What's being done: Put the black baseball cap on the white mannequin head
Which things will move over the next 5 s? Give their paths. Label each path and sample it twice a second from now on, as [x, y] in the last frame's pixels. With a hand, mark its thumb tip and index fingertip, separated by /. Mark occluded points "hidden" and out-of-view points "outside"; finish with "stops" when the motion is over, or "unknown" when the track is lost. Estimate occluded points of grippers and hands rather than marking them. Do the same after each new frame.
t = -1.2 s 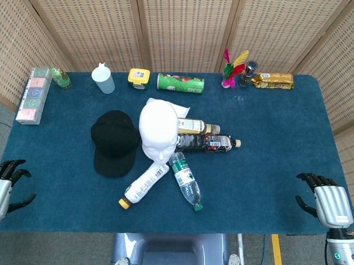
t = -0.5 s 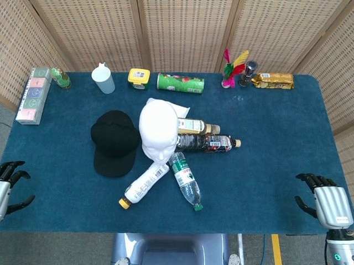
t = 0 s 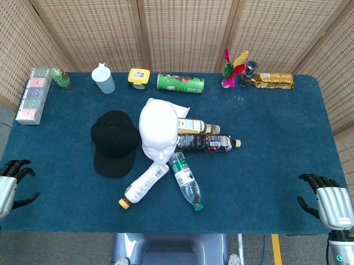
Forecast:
black baseball cap: [115, 143] [115, 143] [115, 143] [115, 143] [115, 143] [115, 141] [117, 134] [120, 122] [114, 110] [110, 95] [138, 87]
left robot hand: [39, 193]/[35, 175] [57, 183]/[51, 175] [78, 177]/[73, 171] [93, 177]/[90, 170] [106, 178]/[105, 168] [109, 175]/[108, 165] [113, 165]/[112, 157] [112, 146]/[113, 133] [107, 131]/[107, 117] [104, 117]/[100, 103] [125, 114]/[127, 98]
right robot hand: [298, 197]/[299, 177] [300, 196]/[300, 176] [301, 195]/[301, 176] [305, 198]/[306, 177] [309, 198]/[310, 178] [314, 200]/[316, 179] [320, 200]/[322, 180] [325, 200]/[329, 180] [326, 199]/[330, 179] [319, 200]/[322, 179] [315, 202]/[318, 181]

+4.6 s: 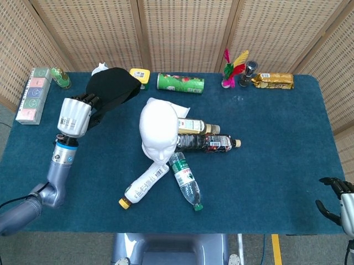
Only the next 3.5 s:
black baseball cap: [111, 92] [145, 86] [157, 105] [162, 121] [157, 130] stops
left robot hand: [103, 113]/[99, 99] [130, 115]/[134, 98] [143, 132]/[148, 118] [149, 147]/[154, 135] [144, 155]/[149, 144] [133, 155]/[137, 142] [86, 167]/[90, 132] [22, 194]/[13, 167]
right robot hand: [316, 201]/[319, 180] [315, 203]/[318, 182] [317, 203]/[320, 183] [318, 204]/[321, 183] [318, 203]/[321, 183] [316, 203]/[319, 182] [309, 197]/[311, 177] [303, 194]/[303, 173]

